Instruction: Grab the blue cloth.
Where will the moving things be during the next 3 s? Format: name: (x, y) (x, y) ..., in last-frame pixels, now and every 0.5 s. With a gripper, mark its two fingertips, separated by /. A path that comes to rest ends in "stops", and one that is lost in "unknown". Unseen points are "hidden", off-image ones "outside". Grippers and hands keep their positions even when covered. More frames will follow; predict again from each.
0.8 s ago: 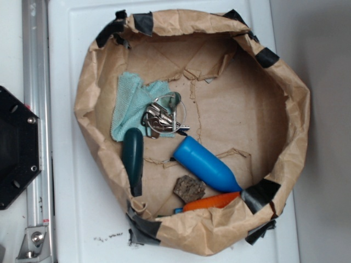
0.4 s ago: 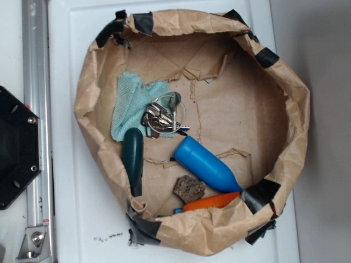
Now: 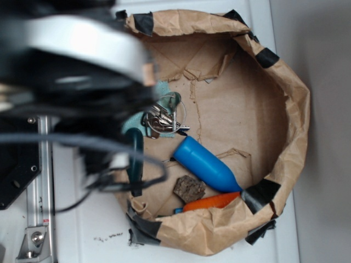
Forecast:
robot's right gripper: (101, 68)/(107, 146) (174, 67)/(162, 124) (149, 61)/(132, 111) (142, 51)/(126, 100) (139, 79)/(129, 119) (136, 87)/(130, 113) (134, 92)/(131, 107)

